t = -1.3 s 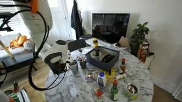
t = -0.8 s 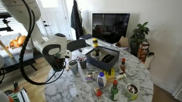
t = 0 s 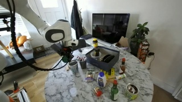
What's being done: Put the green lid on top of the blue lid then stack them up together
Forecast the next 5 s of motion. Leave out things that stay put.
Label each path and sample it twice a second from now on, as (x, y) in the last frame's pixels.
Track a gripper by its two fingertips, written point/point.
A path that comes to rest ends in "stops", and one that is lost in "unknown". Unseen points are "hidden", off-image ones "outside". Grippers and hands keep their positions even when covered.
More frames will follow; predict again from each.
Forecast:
green round lid: (65, 59) (68, 57) (72, 54) (75, 55) (79, 56) (81, 58) (83, 58) (83, 58) (84, 58) stops
gripper: (70, 62)/(70, 62) (72, 60)/(72, 60) (77, 56)/(76, 56) (80, 56)/(79, 56) (82, 58)/(82, 58) (84, 59)/(84, 59) (86, 60)/(86, 60) (86, 60)/(86, 59) (87, 60)/(86, 59) (90, 56)/(87, 54) (88, 49)/(84, 46)

